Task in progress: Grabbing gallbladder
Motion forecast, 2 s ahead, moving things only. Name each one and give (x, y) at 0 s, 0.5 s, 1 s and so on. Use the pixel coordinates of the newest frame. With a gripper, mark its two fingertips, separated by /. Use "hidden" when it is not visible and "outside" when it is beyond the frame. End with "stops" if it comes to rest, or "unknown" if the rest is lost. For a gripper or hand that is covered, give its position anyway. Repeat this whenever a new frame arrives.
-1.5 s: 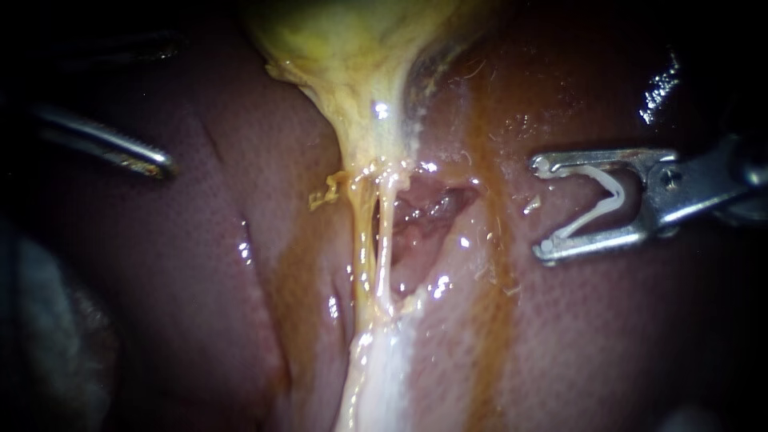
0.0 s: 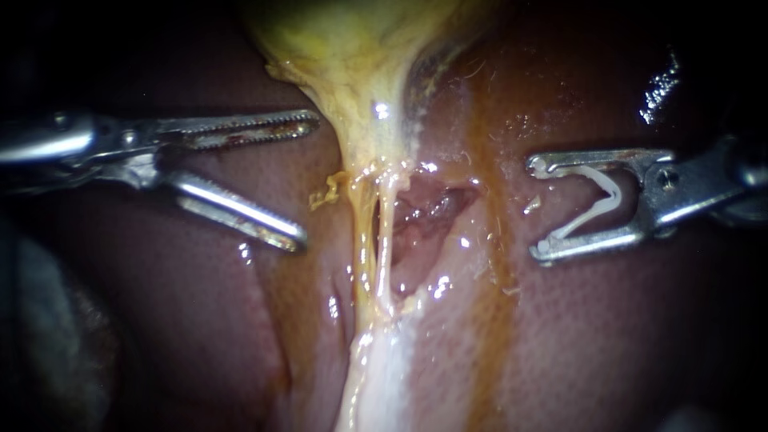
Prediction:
left gripper: (317, 120)/(302, 242) (329, 147)/(323, 229) (341, 174)/(343, 216) (346, 176)/(344, 194) (301, 137)/(294, 154)

